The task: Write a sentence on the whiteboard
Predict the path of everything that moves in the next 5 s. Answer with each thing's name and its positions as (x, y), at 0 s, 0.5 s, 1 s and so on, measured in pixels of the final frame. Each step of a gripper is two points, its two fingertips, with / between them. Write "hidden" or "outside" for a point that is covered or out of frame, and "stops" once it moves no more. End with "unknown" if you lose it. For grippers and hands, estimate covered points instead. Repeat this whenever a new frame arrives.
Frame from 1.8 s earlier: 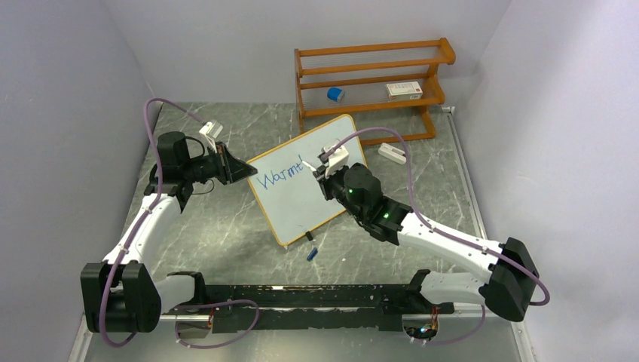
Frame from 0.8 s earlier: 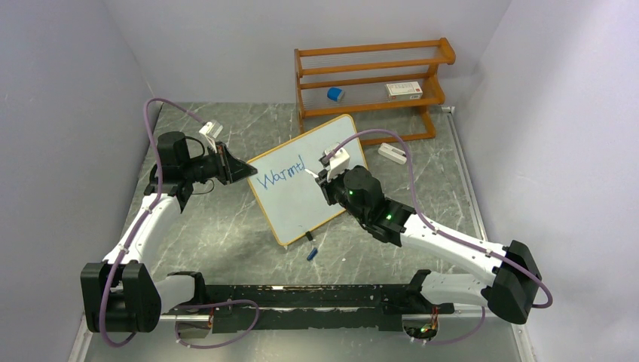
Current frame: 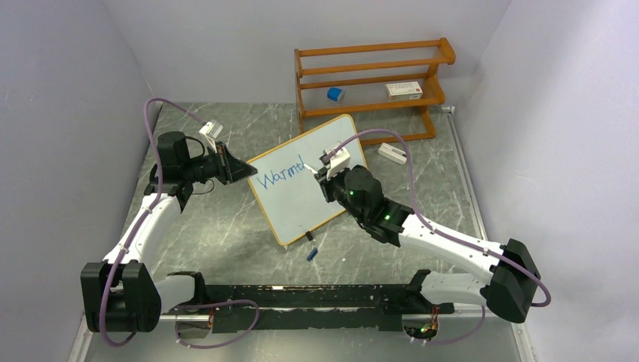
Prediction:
white marker pen: (318, 173) (319, 174) (321, 175) (322, 176) (325, 172) (328, 168) stops
robot's right gripper: (316, 173)/(319, 172) (317, 170)/(319, 169) (319, 172)/(321, 171) (321, 176)/(324, 174) (330, 168)/(332, 167) stops

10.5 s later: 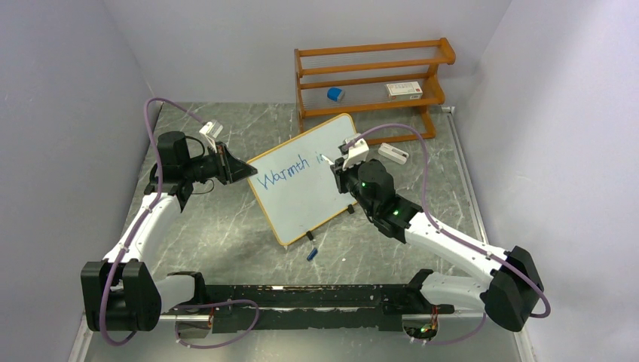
white marker pen: (334, 165) (335, 163) (337, 164) (335, 172) (333, 179) (327, 192) (317, 206) (308, 216) (301, 217) (294, 216) (289, 213)
robot's right gripper: (332, 165)/(335, 164) (334, 163)/(337, 162) (336, 164)/(339, 163) (338, 169)/(341, 167) (338, 173)/(341, 172) (326, 191)/(328, 190) (317, 207)/(319, 205) (306, 218)/(309, 215) (299, 220)/(301, 218) (291, 218)/(294, 215) (289, 213)/(291, 211)

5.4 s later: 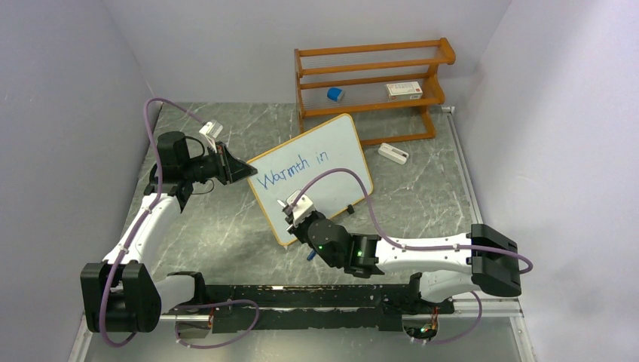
robot's right gripper: (289, 211)/(291, 209) (289, 211)/(291, 209) (291, 214)/(293, 212) (293, 217)/(295, 215) (293, 216)/(296, 214) (293, 210)/(295, 208) (293, 207)/(295, 205) (293, 205)/(296, 203) (300, 207)/(303, 205) stops

